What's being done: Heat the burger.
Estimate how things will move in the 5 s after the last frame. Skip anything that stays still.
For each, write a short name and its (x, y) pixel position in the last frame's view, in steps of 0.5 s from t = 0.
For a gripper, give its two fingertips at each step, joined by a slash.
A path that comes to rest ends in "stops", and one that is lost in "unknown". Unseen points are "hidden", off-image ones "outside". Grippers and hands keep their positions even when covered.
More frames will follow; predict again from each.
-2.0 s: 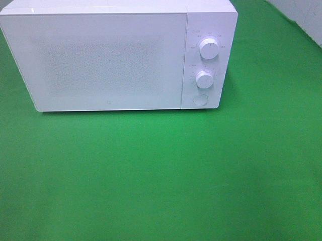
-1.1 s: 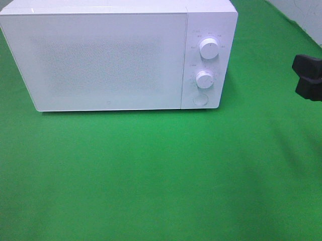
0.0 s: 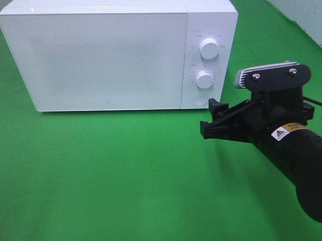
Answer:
white microwave door: (102, 62) (102, 62) (102, 62) (102, 62) (102, 62) (102, 62) (102, 62) (102, 62) (102, 62) (93, 70) (72, 90)
right gripper: (210, 102)/(214, 101) (210, 107)/(213, 104) (221, 102)/(220, 98) (226, 108)/(226, 104) (210, 106)/(210, 102) (207, 105)/(207, 101) (203, 103)/(203, 100) (200, 102)/(200, 99) stops

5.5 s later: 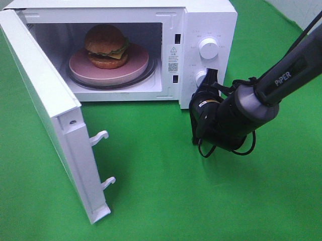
white microwave door: (50, 109) (47, 111) (45, 113) stops
right gripper: (199, 101)/(199, 98) (191, 103)/(191, 100) (183, 105)/(183, 102) (180, 110)/(182, 107) (199, 134)/(203, 132) (217, 154)/(222, 153) (210, 147)/(216, 144) (196, 133)/(204, 128) (183, 119)/(192, 111) (154, 111)/(159, 98) (133, 101)/(135, 84)

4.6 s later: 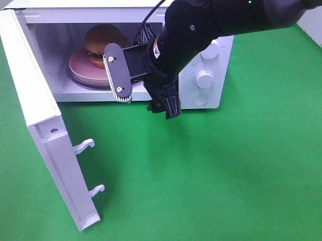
pink plate: (109, 64) (109, 64) (109, 64) (109, 64) (109, 64) (111, 66) (114, 67) (116, 68) (118, 68) (117, 71) (117, 81)
burger: (106, 46) (106, 46) (106, 46) (106, 46) (106, 46) (108, 47) (111, 49) (113, 49) (114, 48) (113, 49) (114, 57)
right gripper: (148, 109)/(152, 95) (129, 98)/(130, 81) (116, 96)/(117, 77) (111, 95)/(112, 74) (110, 89)/(111, 75) (111, 86)/(112, 78) (113, 85)/(114, 80) (116, 86)/(117, 81) (120, 87)/(120, 82) (125, 91)/(126, 87) (136, 103)/(136, 98)

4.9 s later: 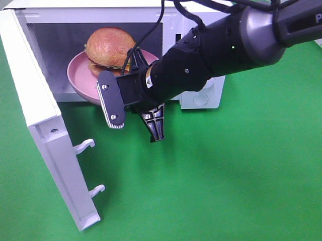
pink plate: (114, 77) (130, 99) (153, 108) (183, 114) (236, 116) (291, 115) (321, 110) hidden hidden hidden hidden
burger: (111, 53) (126, 74) (146, 82) (174, 87) (229, 84) (286, 87) (321, 85) hidden hidden hidden hidden
right gripper: (131, 98)/(132, 94) (153, 119)/(154, 114) (181, 129)/(182, 124) (217, 137)/(218, 131) (277, 144)/(279, 137) (321, 142)/(321, 135) (321, 134)/(321, 127) (321, 144)/(321, 137) (321, 154)/(321, 147) (321, 164)/(321, 157) (321, 174)/(321, 167)

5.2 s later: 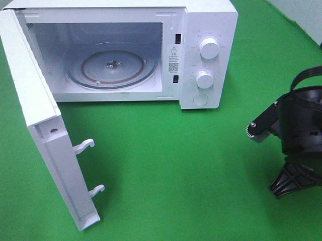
right gripper: (321, 177)/(321, 171) (317, 185)/(319, 178) (312, 191)/(316, 182) (304, 188)/(317, 175) (297, 183)/(316, 167) outside outside outside outside outside outside

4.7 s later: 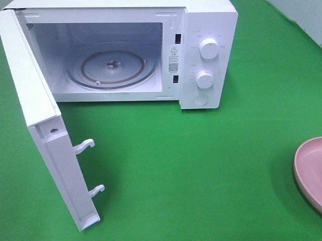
white microwave door: (43, 113) (43, 113) (43, 113) (43, 113) (43, 113) (43, 113) (43, 113) (43, 113) (43, 113) (43, 113) (80, 94)
left gripper: outside outside outside outside outside outside outside outside outside (19, 98)/(21, 126) (60, 94)/(67, 116)

